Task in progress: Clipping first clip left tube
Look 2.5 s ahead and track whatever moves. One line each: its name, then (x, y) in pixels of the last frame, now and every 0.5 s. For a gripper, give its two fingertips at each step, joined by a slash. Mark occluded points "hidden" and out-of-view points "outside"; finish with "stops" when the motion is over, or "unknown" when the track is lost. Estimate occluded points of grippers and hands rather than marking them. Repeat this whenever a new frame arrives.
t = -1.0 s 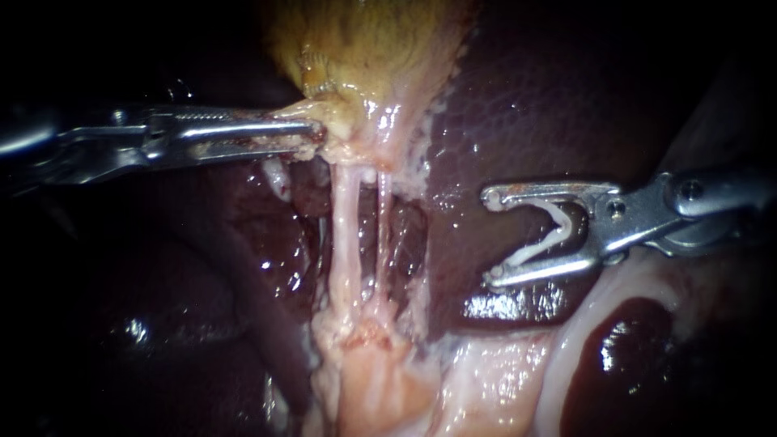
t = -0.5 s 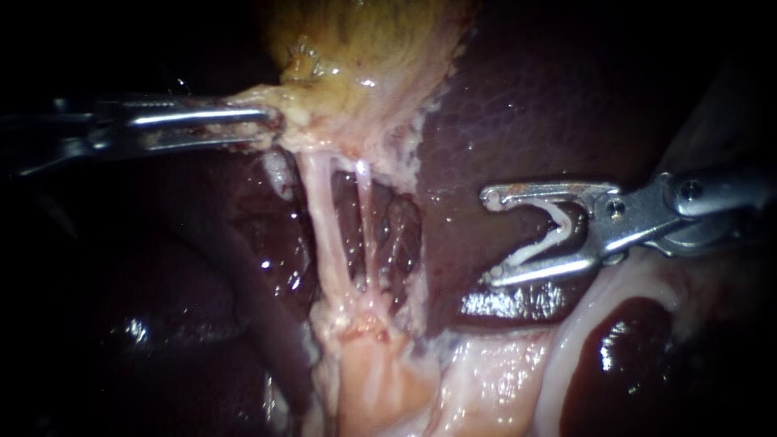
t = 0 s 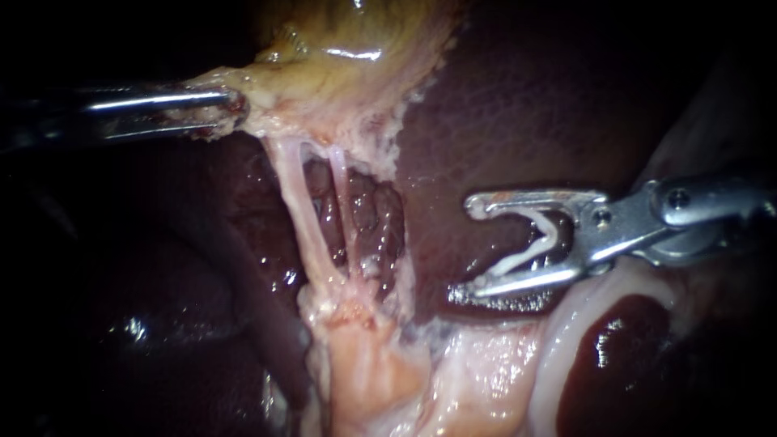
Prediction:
white surgical clip: (520, 244) (404, 280) (364, 272) (332, 288) (318, 320) (310, 340)
thick pale tube: (305, 218) (305, 218) (306, 220) (304, 225) (301, 238) (297, 246)
left gripper: (244, 100)/(239, 120) (244, 100)/(239, 120) (249, 102)/(244, 123) (251, 105)/(246, 125) (253, 109)/(248, 128) (253, 113)/(248, 132)
right gripper: (467, 204)/(465, 293) (356, 243)/(348, 330) (328, 237)/(311, 316) (297, 256)/(281, 333) (273, 289)/(264, 366) (265, 307)/(255, 381)

